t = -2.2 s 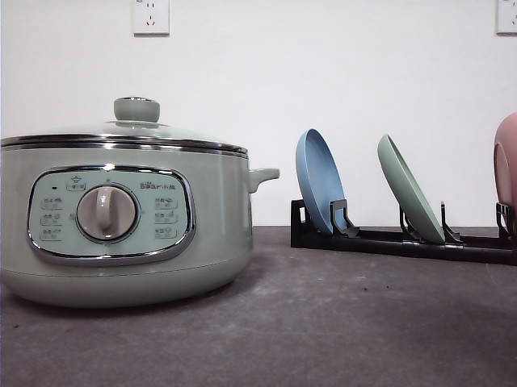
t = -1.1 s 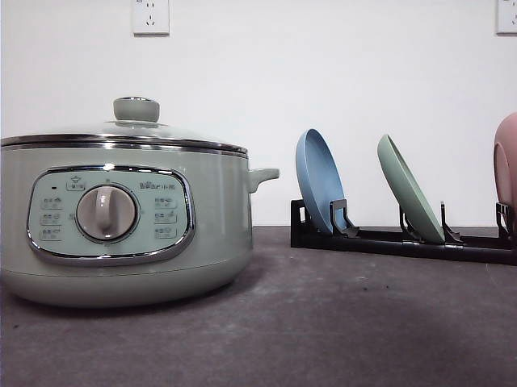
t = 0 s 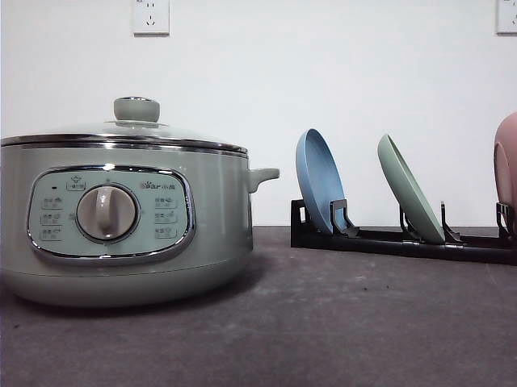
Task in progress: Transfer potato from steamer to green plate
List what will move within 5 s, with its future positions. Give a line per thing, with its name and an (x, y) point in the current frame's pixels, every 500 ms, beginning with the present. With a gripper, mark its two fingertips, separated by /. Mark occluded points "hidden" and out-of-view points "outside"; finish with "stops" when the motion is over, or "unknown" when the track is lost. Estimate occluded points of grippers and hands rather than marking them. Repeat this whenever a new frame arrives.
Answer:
green plate: (411, 189) (411, 189) (411, 189) (411, 189) (411, 189) (411, 190) (408, 171) (403, 112) (406, 151) (410, 190) (413, 229)
robot's right gripper: outside outside outside (389, 7)/(422, 31) (359, 112)/(390, 127) (363, 148)/(372, 151) (369, 151)/(369, 151) (365, 68)/(365, 68) (366, 1)/(366, 1) (356, 72)/(357, 72) (357, 222)/(358, 222)

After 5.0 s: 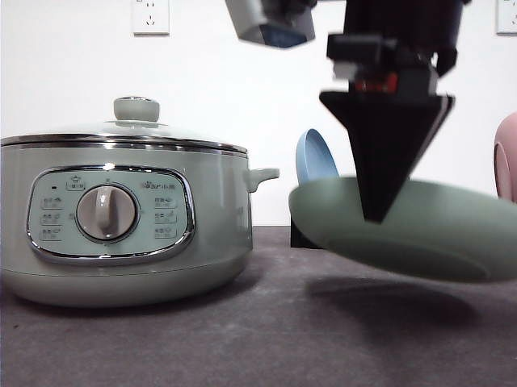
green plate: (413, 229) (404, 279) (397, 319) stops
robot's left gripper: outside outside outside outside outside outside outside (123, 61)/(166, 41) (149, 137)/(191, 125) (150, 145)/(182, 137) (159, 143)/(174, 140)
robot's right gripper: (353, 204)/(354, 204) (350, 285)/(350, 285) (315, 313)/(344, 297) (278, 202)/(311, 202) outside outside outside outside outside stops

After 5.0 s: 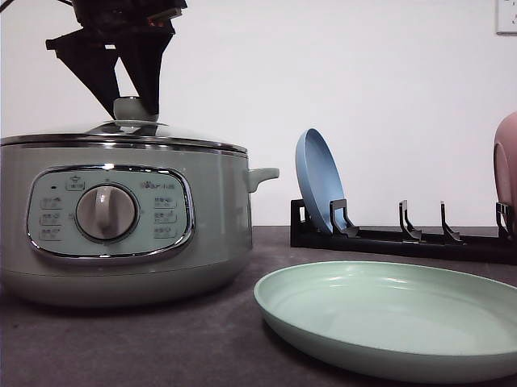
glass steamer lid: (126, 133) (126, 133) (99, 78) (24, 69) (12, 74) (9, 75) (8, 76) (8, 76) (8, 76) (10, 74) (18, 69)
robot's left gripper: (161, 143)/(171, 140) (165, 140)/(165, 140) (133, 82)/(133, 82) (27, 60)/(27, 60) outside outside outside outside outside outside (6, 60)/(6, 60)
robot's right gripper: outside outside outside outside outside/(293, 17) (145, 42)/(186, 76) (102, 161)/(150, 175) (95, 207)/(146, 213) (119, 222)/(140, 223) (126, 148)/(141, 151) outside

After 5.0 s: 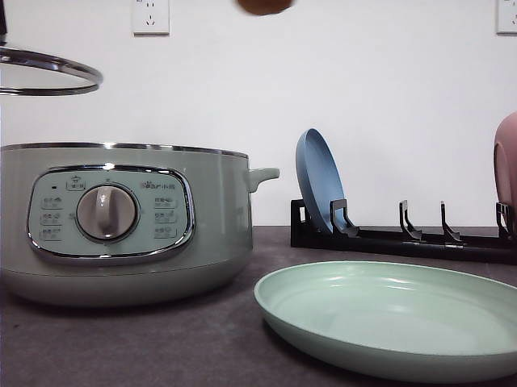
glass steamer lid: (18, 69) (50, 57) (78, 51) (85, 49) (91, 48) (110, 56) (124, 113) (126, 127) (126, 133) stops
orange-brown potato: (264, 2) (377, 12) (400, 165) (419, 283) (404, 292) stops
robot's left gripper: (6, 60)/(6, 60) (67, 55)/(67, 55) (101, 49)/(101, 49) (111, 47)/(111, 47) (117, 46)/(117, 46) (137, 51)/(137, 51) (165, 108)/(165, 108) (168, 129)/(168, 129) (165, 138)/(165, 138) (147, 145)/(185, 136) (142, 48)/(179, 24)
robot's right gripper: outside (338, 14)/(347, 19) (362, 159)/(372, 163) (378, 269)/(396, 277) (348, 275)/(411, 299) (328, 137)/(384, 168) outside/(422, 26) outside/(444, 16) outside/(446, 19) outside/(446, 19) outside/(440, 35)

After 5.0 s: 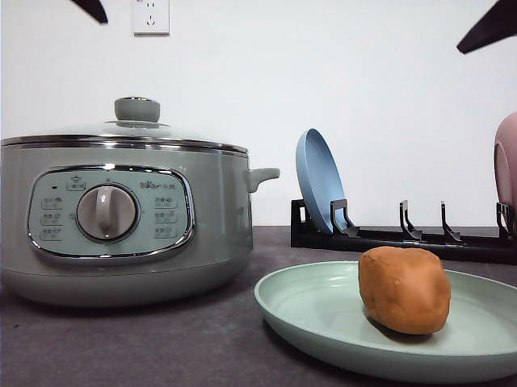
robot's left gripper: (142, 48)/(179, 24) outside outside outside outside outside outside outside outside outside outside
robot's right gripper: outside/(440, 35) outside/(452, 55) (430, 26)/(430, 26) stops

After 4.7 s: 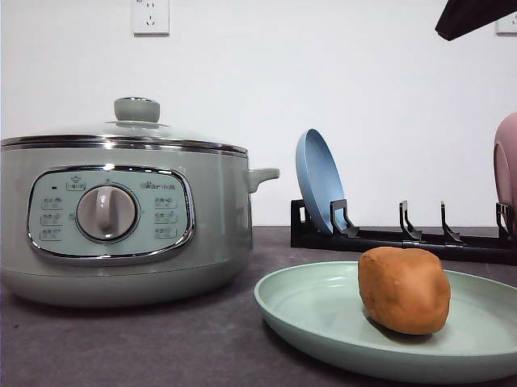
robot's right gripper: (430, 26)/(430, 26) outside outside outside outside stops

